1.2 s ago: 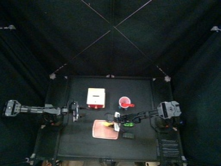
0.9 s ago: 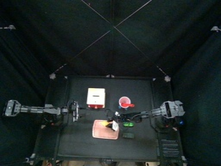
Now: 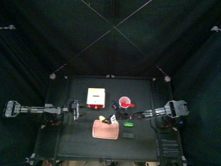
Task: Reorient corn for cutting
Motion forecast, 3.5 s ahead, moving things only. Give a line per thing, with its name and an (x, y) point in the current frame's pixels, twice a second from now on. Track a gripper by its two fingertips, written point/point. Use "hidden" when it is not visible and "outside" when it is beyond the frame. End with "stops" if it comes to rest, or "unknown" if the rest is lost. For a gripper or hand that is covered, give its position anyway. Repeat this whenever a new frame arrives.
yellow toy corn: (103, 119) (105, 117) (105, 118) (107, 122) (107, 125) (106, 128) (105, 129) (105, 129)
right gripper: (102, 121)/(105, 119) (103, 120)/(107, 118) (104, 120)/(108, 120) (105, 124)/(109, 124) (104, 127)/(109, 127) (104, 129)/(109, 129) (103, 130)/(108, 131) (103, 130)/(108, 131)

